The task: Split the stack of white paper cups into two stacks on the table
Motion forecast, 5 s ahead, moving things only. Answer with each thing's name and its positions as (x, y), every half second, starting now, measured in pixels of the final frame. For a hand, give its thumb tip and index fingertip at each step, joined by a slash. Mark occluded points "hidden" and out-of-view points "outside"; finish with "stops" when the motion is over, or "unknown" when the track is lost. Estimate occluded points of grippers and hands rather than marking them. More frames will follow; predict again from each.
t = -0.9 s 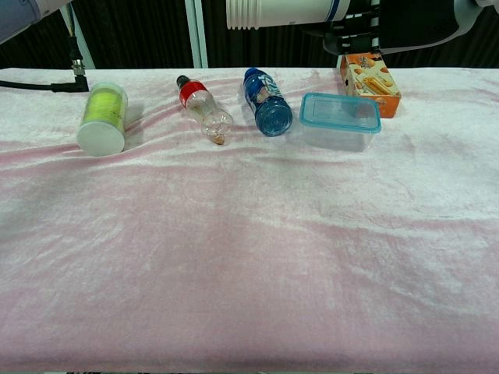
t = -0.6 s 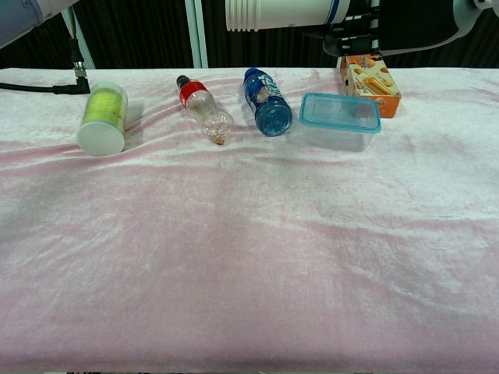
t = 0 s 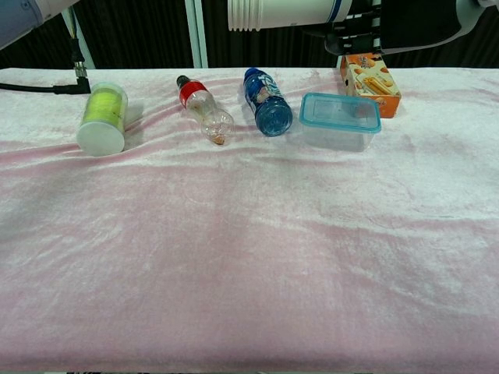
stack of white paper cups: (277, 5) (284, 4) (269, 2) (242, 3) (196, 17) (117, 57) (57, 123) (38, 162) (44, 174) (42, 185) (38, 193)
stack of white paper cups: (298, 5) (305, 3) (322, 2) (353, 2) (391, 12) (428, 48) (431, 78) (422, 117) (414, 138) (414, 142) (418, 142)
left robot hand: outside outside outside outside outside (94, 26)/(104, 14) (41, 92)/(49, 85) (28, 132)/(34, 127) (37, 145)/(43, 140) (43, 146)/(53, 147) (46, 137)/(62, 136)
right robot hand: (321, 0)/(303, 30) (327, 0)/(309, 24) (348, 0)/(329, 20) (382, 0)/(366, 19) (417, 0)/(407, 26) (444, 37)/(433, 23) (443, 72)/(422, 51) (430, 120)/(405, 92) (421, 145)/(396, 114) (421, 148)/(396, 118) (425, 148)/(400, 118)

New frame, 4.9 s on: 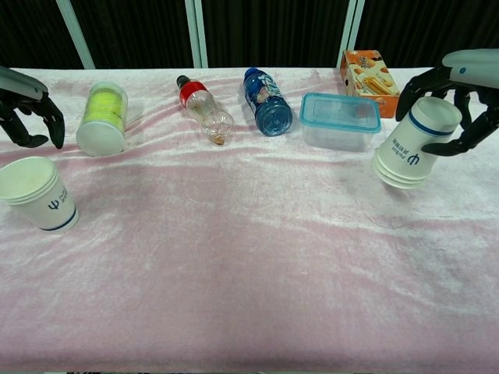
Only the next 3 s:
stack of white paper cups: (416, 143) (426, 135) (424, 164) (422, 186) stops
left robot hand: (46, 139)/(59, 146) (44, 129)/(74, 93) (28, 98)/(52, 57) (15, 75)/(33, 30) (15, 76)/(27, 27) outside outside
right robot hand: (423, 149)/(398, 119) (434, 143)/(409, 113) (433, 176)/(404, 146) (442, 195)/(404, 153) (464, 183)/(412, 113) outside outside

